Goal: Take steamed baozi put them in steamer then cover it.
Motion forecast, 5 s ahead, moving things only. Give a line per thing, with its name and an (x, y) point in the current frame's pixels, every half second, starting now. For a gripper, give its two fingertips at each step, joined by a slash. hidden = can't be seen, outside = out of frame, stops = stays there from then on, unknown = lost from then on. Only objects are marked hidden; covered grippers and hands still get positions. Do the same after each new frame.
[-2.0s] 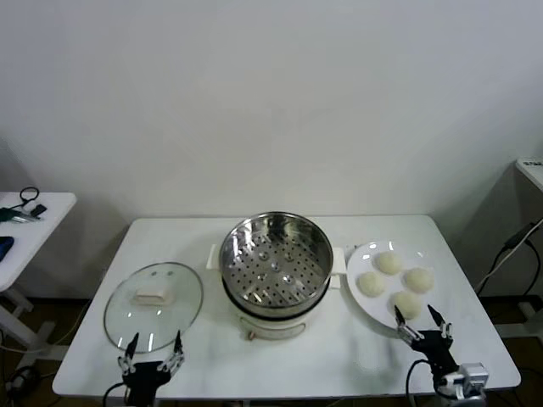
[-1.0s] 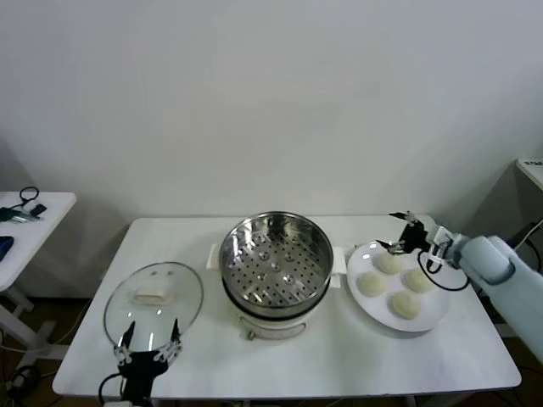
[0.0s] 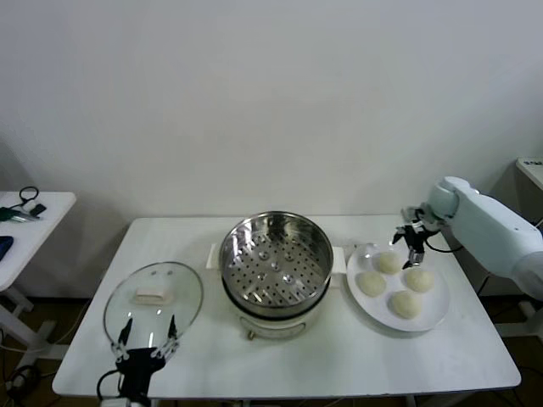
white baozi: (389, 263) (389, 263) (386, 260) (383, 227) (328, 231) (282, 235) (277, 242) stops
robot's right gripper: (395, 259)/(403, 284) (390, 263)/(396, 287) (390, 264)/(394, 281) (372, 220)/(381, 237) (303, 226)/(324, 237) (271, 247)/(292, 252) (269, 249)/(290, 253) (277, 233)/(307, 245) (350, 222)/(368, 249) (375, 264)/(384, 292) (378, 280)/(384, 307)

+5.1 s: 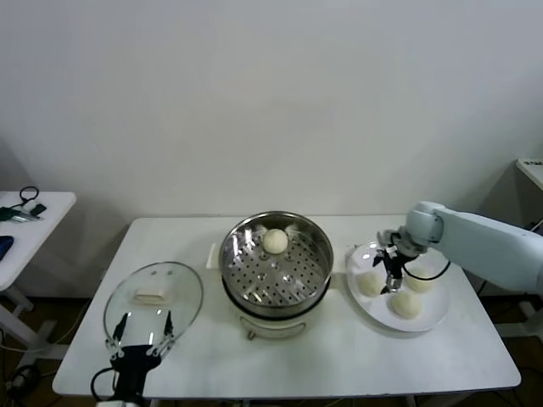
white baozi: (371, 284) (369, 283) (345, 249) (313, 212) (266, 233) (250, 258) stops
robot's right gripper: (376, 282)/(382, 309) (373, 287)/(377, 307) (365, 244)/(371, 264) (303, 212)/(309, 235) (260, 240)/(265, 263) (253, 257)/(257, 280) (259, 247)/(266, 277) (336, 232)/(346, 262) (392, 276)/(402, 306) (406, 301)/(415, 331) (406, 303)/(414, 332)

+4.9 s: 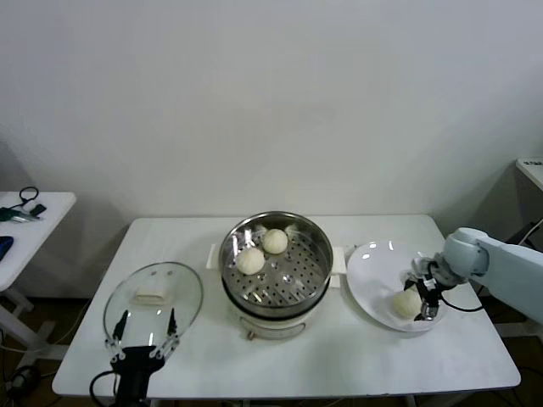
white baozi: (406, 304) (406, 304) (377, 269) (349, 235) (308, 245) (283, 278) (273, 287) stops
robot's left gripper: (129, 326)/(173, 323) (130, 324)/(174, 322) (130, 323)/(175, 320) (128, 323)/(173, 320) (123, 320)/(168, 316) stops
robot's right gripper: (407, 304)/(415, 334) (407, 305)/(413, 330) (402, 296)/(408, 318) (358, 227)/(372, 249) (294, 251)/(319, 264) (271, 286)/(297, 292) (258, 289)/(291, 295) (306, 238)/(337, 256) (389, 241)/(407, 269) (415, 263)/(427, 290) (420, 276)/(430, 303)

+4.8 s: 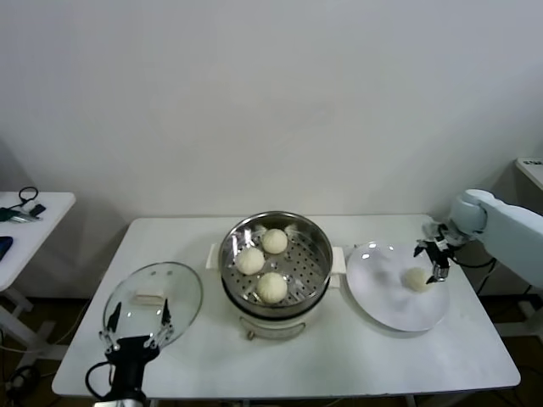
white baozi: (418, 280) (418, 279) (417, 276) (399, 250) (339, 214) (303, 243) (299, 262) stops
robot's left gripper: (122, 318)/(167, 314) (122, 318)/(167, 314) (122, 318)/(167, 314) (127, 318)/(171, 315) (125, 320)/(170, 316) (122, 317)/(166, 313) (124, 316)/(168, 312) (125, 317)/(169, 314) (124, 317)/(167, 315) (121, 314)/(165, 314) (103, 305)/(147, 310)
robot's right gripper: (419, 272)/(429, 299) (419, 277)/(427, 302) (420, 283)/(426, 302) (408, 253)/(414, 272) (339, 216)/(345, 237) (308, 244)/(314, 265) (303, 261)/(309, 282) (304, 243)/(310, 274) (330, 190)/(320, 219) (392, 201)/(368, 220) (411, 253)/(383, 262)

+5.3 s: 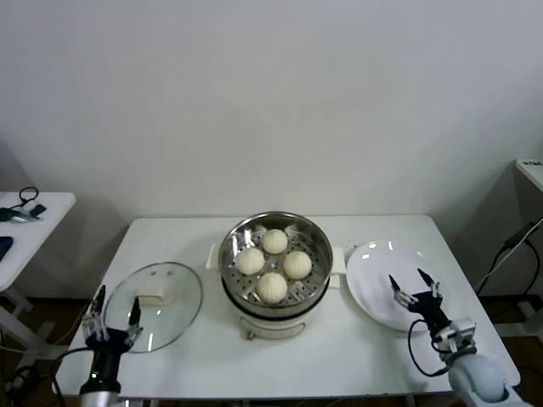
glass lid with white handle: (154, 306) (154, 306) (154, 306) (154, 306) (154, 306) (151, 304) (144, 299) (132, 275) (147, 245) (198, 244) (253, 252)
robot's left gripper: (103, 301)/(138, 312) (127, 312)/(144, 325) (131, 309)/(144, 324) (135, 298)/(145, 314) (138, 293)/(147, 309) (145, 296)/(148, 303) (141, 296)/(141, 297) (118, 269)/(119, 271) (125, 233)/(126, 235) (178, 231)/(180, 233) (243, 238)/(244, 240)
robot's right gripper: (412, 284)/(383, 291) (412, 301)/(382, 306) (412, 305)/(383, 309) (416, 307)/(386, 311) (418, 310)/(387, 313) (418, 311)/(387, 315) (423, 306)/(392, 309) (426, 303)/(394, 306) (419, 302)/(388, 307) (415, 297)/(385, 302) (417, 294)/(387, 300)

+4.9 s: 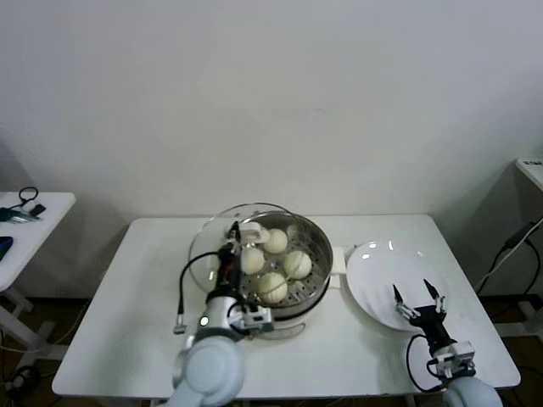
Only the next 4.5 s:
glass lid with white handle: (244, 252) (287, 252) (283, 254) (279, 257) stops
robot's left gripper: (231, 236)/(232, 238) (271, 237)/(272, 239) (272, 241)/(272, 243) (270, 245)/(270, 247) (271, 246)/(271, 248) (271, 242)/(275, 256) (253, 237)/(268, 261) (191, 238)/(226, 256) (151, 283)/(189, 289) (152, 310)/(188, 312)

